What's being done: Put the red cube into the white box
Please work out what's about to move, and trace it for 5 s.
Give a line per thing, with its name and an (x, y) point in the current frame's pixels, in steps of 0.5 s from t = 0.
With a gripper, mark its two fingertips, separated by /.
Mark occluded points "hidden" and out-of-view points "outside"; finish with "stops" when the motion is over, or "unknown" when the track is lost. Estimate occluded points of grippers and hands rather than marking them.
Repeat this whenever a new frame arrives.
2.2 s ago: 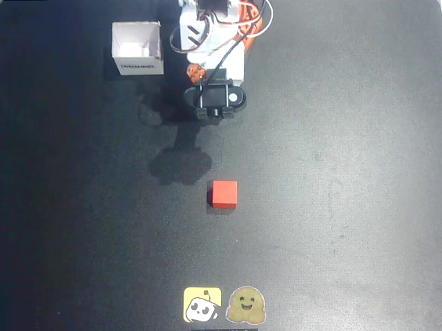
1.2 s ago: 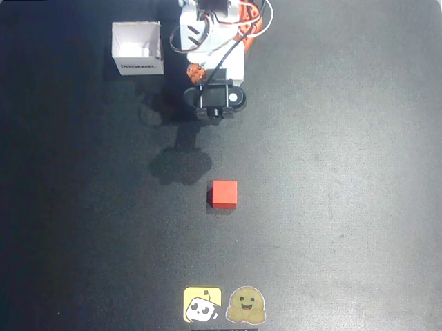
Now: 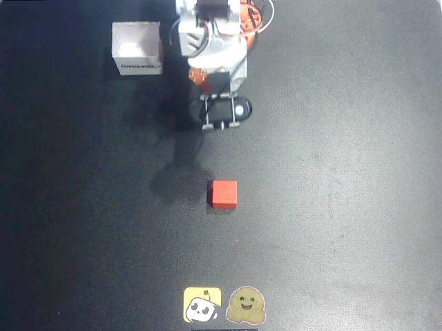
red cube: (224, 194) (224, 194) hidden (224, 194) (224, 194) (223, 194) (218, 193) (193, 149) (164, 94) (130, 52) (125, 39)
gripper: (225, 95)/(224, 95) (226, 128)/(225, 128) (227, 151)/(207, 153) (242, 165)/(213, 169) (250, 177)/(220, 181) (247, 186)/(224, 188) (243, 191)/(229, 191) (233, 164)/(219, 164) (193, 100)/(180, 94) (142, 56)/(134, 45) (144, 50)/(137, 38)

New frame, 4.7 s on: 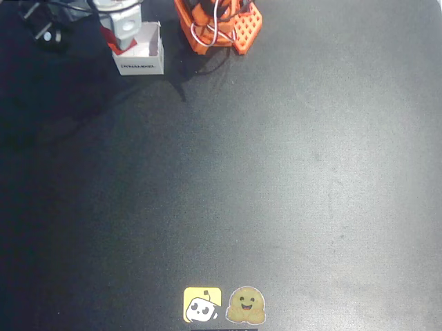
red cube: (119, 39) (128, 39) (135, 48) hidden (138, 51) stops
gripper: (137, 50)/(130, 39) (146, 49)/(139, 38) (143, 50)/(131, 35) (131, 66)/(131, 65) (204, 152)/(204, 152) (230, 139)/(230, 139) (222, 107)/(222, 107) (221, 97)/(221, 97) (221, 106)/(221, 106) stops

